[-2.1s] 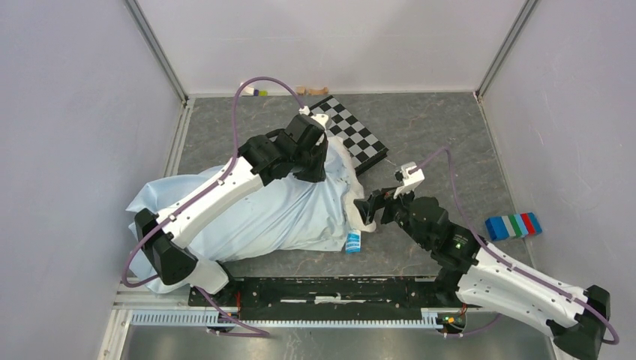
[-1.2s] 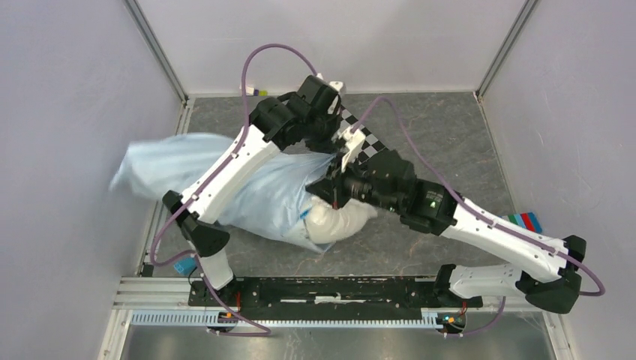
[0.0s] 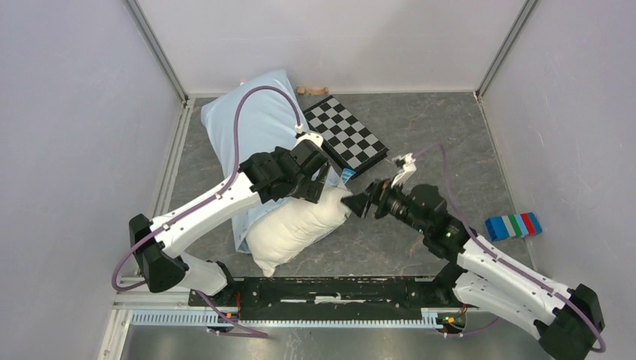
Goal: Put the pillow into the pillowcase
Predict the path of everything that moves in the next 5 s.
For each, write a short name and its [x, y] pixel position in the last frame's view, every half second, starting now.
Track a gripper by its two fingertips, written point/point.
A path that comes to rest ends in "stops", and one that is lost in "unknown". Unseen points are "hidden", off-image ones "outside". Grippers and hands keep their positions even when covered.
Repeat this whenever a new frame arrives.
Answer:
white pillow: [277, 180] [278, 180] [284, 176] [284, 176] [283, 172] [284, 159] [287, 153] [287, 153] [288, 149] [295, 123] [303, 97]
light blue pillowcase: [265, 152] [266, 152] [267, 148] [267, 148] [267, 147] [270, 149] [270, 146] [270, 146] [272, 144] [285, 129] [297, 114]
robot's left gripper: [282, 181]/[312, 190] [274, 182]/[305, 192] [280, 188]/[309, 200] [286, 185]/[297, 189] [329, 179]/[329, 179] [333, 155]/[333, 155] [341, 138]/[341, 138] [341, 137]/[341, 137] [341, 136]/[341, 136] [340, 130]/[340, 130] [313, 63]/[313, 63]
robot's right gripper: [342, 198]/[360, 193] [323, 214]/[337, 214] [351, 185]/[357, 186] [332, 211]/[347, 212] [330, 192]/[330, 192] [332, 174]/[346, 175] [357, 193]/[374, 193] [351, 200]/[366, 202] [346, 195]/[356, 197] [339, 186]/[349, 189] [345, 115]/[345, 115]

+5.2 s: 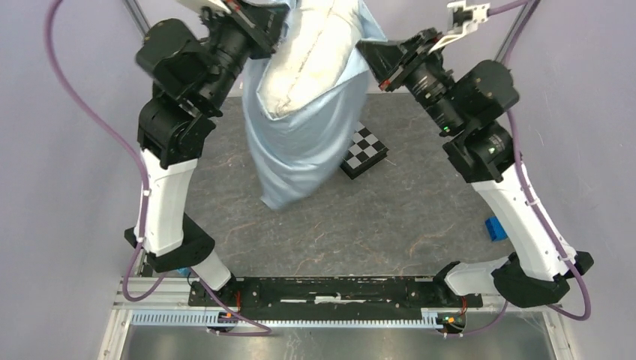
white pillow: [306, 85] [347, 109] [325, 104] [342, 103] [395, 117] [387, 168] [389, 183] [397, 184] [383, 192] stops
light blue pillowcase: [303, 107] [350, 139] [325, 129] [342, 126] [399, 131] [390, 171] [392, 183] [398, 184] [383, 192] stops
folded chessboard: [345, 137] hidden [346, 136] hidden [346, 132] [349, 126] stops
robot's left gripper: [285, 4]/[285, 4] [267, 3]/[267, 3] [288, 26]/[288, 26] [312, 18]/[312, 18] [395, 70]/[395, 70] [291, 175]/[291, 175] [300, 205]/[300, 205] [290, 200]/[290, 200] [261, 207]/[272, 199] [290, 204]/[298, 198] [244, 209]/[258, 196]
robot's right gripper: [361, 40]/[361, 40] [355, 39]/[355, 39] [375, 38]/[375, 38] [400, 21]/[400, 21] [460, 2]/[460, 2] [308, 99]/[308, 99] [269, 151]/[269, 151] [306, 165]/[306, 165] [309, 189]/[309, 189] [310, 174]/[310, 174] [287, 192]/[289, 189]

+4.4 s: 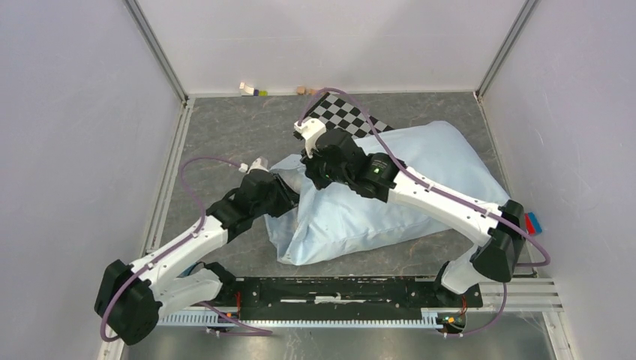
robot's left gripper: [296, 202]/[302, 198] [247, 211]/[262, 198] [240, 197]/[249, 184] [226, 196]/[233, 181] [242, 203]/[248, 189] [270, 196]/[280, 178] [280, 184]/[281, 181] [274, 161]/[274, 161] [267, 156]/[267, 156] [269, 149]/[269, 149] [264, 147]/[264, 147]
robot's right gripper: [308, 172]/[308, 172] [295, 191]/[297, 188] [264, 203]/[270, 194] [257, 227]/[263, 212] [272, 221]/[280, 203] [276, 203]/[291, 183] [267, 216]/[280, 193] [265, 236]/[274, 214] [261, 220]/[276, 197] [249, 243]/[260, 216] [271, 225]/[287, 202]

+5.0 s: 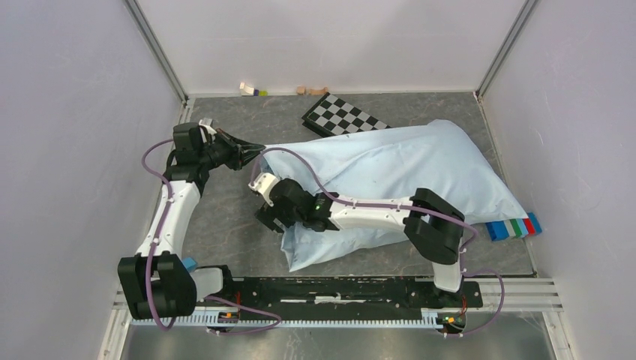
white pillow: [385, 191] [385, 190] [386, 189] [388, 187] [392, 190] [395, 192] [398, 190] [398, 191] [402, 193] [408, 194] [417, 194]
light blue pillowcase: [385, 190] [385, 189] [386, 189] [387, 187] [391, 190] [395, 192] [398, 190] [397, 191] [401, 193] [408, 194] [417, 194]
robot's left gripper: [264, 147]/[264, 147] [260, 149]/[260, 149] [258, 148]/[258, 148] [261, 154]/[263, 151] [269, 194]/[275, 188] [292, 214]/[299, 210] [299, 215]/[314, 208] [301, 199]/[301, 199] [301, 209]/[302, 209] [303, 221]/[319, 218] [314, 212]/[323, 211]
robot's right gripper: [271, 223]/[287, 201] [277, 192]/[299, 171] [298, 205]/[311, 180] [312, 181]/[312, 181] [318, 186]/[319, 186] [318, 190]/[318, 190] [317, 186]/[318, 185] [322, 181]/[323, 181] [324, 192]/[324, 191] [325, 201]/[325, 201] [335, 202]/[336, 202]

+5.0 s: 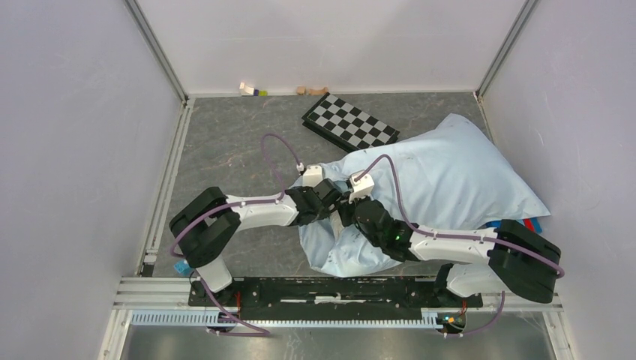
white pillow: [417, 194] [415, 194] [414, 193] [414, 193] [411, 193] [398, 190] [390, 186] [388, 186] [388, 187] [386, 187] [393, 187]
light blue pillowcase: [417, 194] [415, 194] [414, 193] [414, 193] [411, 193] [396, 190] [389, 186] [386, 186] [386, 187] [384, 187] [390, 186]
robot's left gripper: [317, 211]/[321, 211] [313, 208]/[313, 208] [294, 223]/[294, 223] [296, 221]/[309, 218] [290, 207]/[290, 207] [277, 179]/[277, 179] [284, 176]/[284, 176] [272, 197]/[272, 197] [270, 188]/[270, 188] [266, 180]/[266, 180] [282, 152]/[282, 152]
robot's right gripper: [335, 202]/[336, 202] [334, 203]/[335, 203] [324, 205]/[325, 204] [323, 205]/[324, 205] [322, 206]/[322, 206] [307, 214]/[307, 213] [302, 200]/[302, 200] [299, 191]/[302, 188] [284, 199]/[297, 179] [291, 185]/[291, 185] [298, 198]/[298, 198]

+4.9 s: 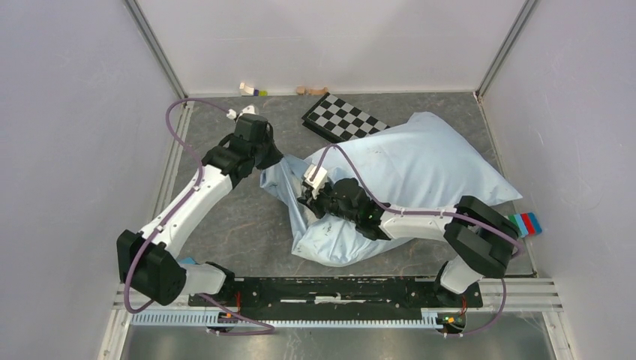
white pillow: [395, 188] [380, 179] [383, 179] [384, 176] [382, 173] [381, 175] [382, 177] [370, 174] [312, 159] [281, 161] [279, 161]
light blue pillowcase: [392, 187] [378, 179] [381, 179] [383, 176] [381, 173] [381, 175] [382, 177] [371, 172] [308, 149] [276, 159] [274, 160]
robot's left gripper: [280, 154]/[280, 154] [286, 153]/[286, 153] [265, 168]/[265, 168] [278, 145]/[278, 145] [289, 160]/[289, 160] [287, 165]/[287, 165] [286, 177]/[286, 177] [299, 188]/[299, 188] [300, 201]/[300, 201] [312, 196]/[313, 195] [300, 182]/[319, 179]
robot's right gripper: [299, 200]/[299, 200] [289, 168]/[289, 168] [299, 171]/[299, 171] [298, 176]/[298, 176] [289, 161]/[298, 155] [296, 191]/[316, 175] [377, 148]/[409, 146] [382, 141]/[382, 141] [289, 120]/[289, 120] [274, 140]/[293, 124] [338, 154]/[365, 142]

